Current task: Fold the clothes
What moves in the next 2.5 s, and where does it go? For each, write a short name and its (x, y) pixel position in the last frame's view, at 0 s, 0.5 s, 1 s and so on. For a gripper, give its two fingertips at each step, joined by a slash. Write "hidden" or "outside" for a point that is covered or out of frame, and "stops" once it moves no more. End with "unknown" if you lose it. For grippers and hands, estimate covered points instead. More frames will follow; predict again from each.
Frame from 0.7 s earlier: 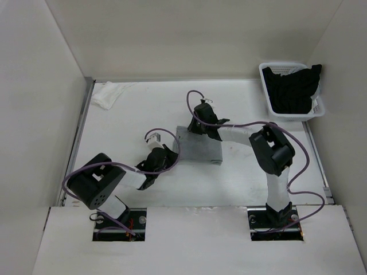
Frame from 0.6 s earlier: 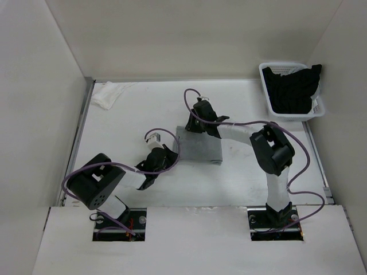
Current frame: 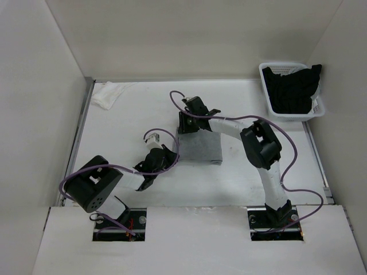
robot's left gripper: (177, 155)/(178, 154) (176, 155)/(177, 155) (176, 155)/(177, 155) (175, 156)/(176, 156) (173, 156)/(175, 155) (159, 148)/(164, 145)
robot's right gripper: (179, 132)/(183, 132) (178, 130)/(179, 130) (178, 133)/(178, 133) (179, 125)/(179, 125) (178, 125)/(179, 125) (181, 108)/(184, 108)

